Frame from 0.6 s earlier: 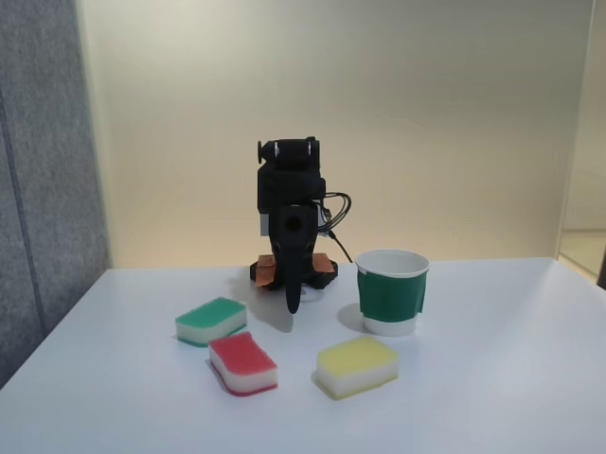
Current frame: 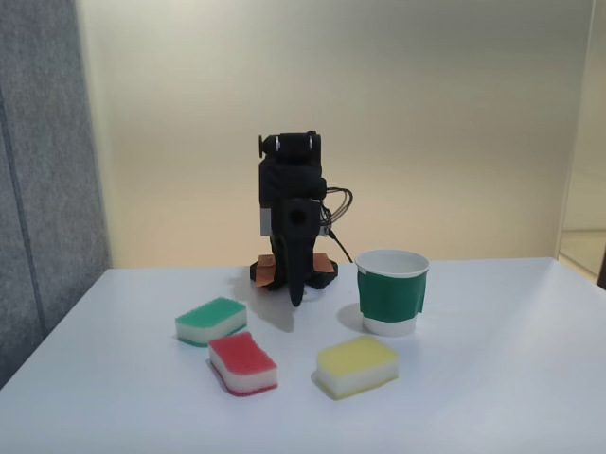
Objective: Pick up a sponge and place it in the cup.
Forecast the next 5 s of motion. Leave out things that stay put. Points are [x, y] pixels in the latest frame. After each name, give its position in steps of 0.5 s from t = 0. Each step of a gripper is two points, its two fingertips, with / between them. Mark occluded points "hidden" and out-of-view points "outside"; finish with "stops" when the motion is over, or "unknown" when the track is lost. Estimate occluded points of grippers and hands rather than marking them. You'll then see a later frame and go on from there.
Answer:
red and white sponge: [243, 363] [243, 363] [243, 363] [243, 363] [243, 363] [243, 363] [243, 363] [243, 363] [243, 362] [243, 361] [249, 348]
black robot gripper: [296, 305]/[296, 302] [287, 308]/[288, 304] [278, 310]/[279, 306] [267, 315]/[268, 311] [246, 329]/[248, 326] [240, 331]/[250, 327] [238, 329]/[258, 325] [234, 338]/[263, 330] [230, 353]/[265, 341] [226, 369]/[267, 352] [235, 359]/[269, 345]

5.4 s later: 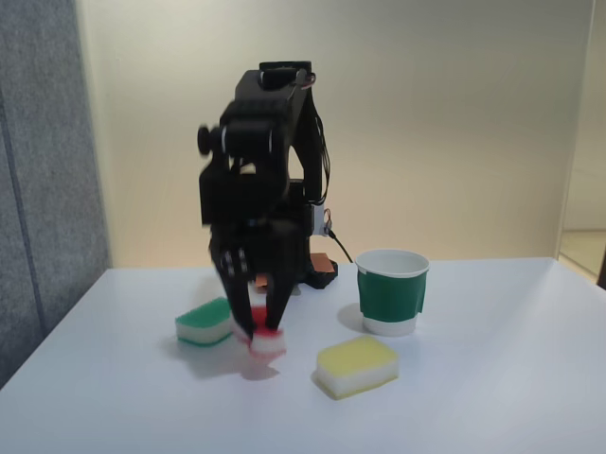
red and white sponge: [259, 332] [330, 243] [390, 209] [405, 236] [395, 278] stops
black robot gripper: [249, 337]/[271, 329] [309, 239]/[334, 235] [367, 203]/[390, 200] [372, 216]/[409, 214] [343, 235]/[407, 235] [385, 219]/[396, 219] [308, 161]/[312, 162] [300, 200]/[303, 200] [292, 240]/[294, 238] [297, 291]/[298, 288] [304, 309]/[304, 305]

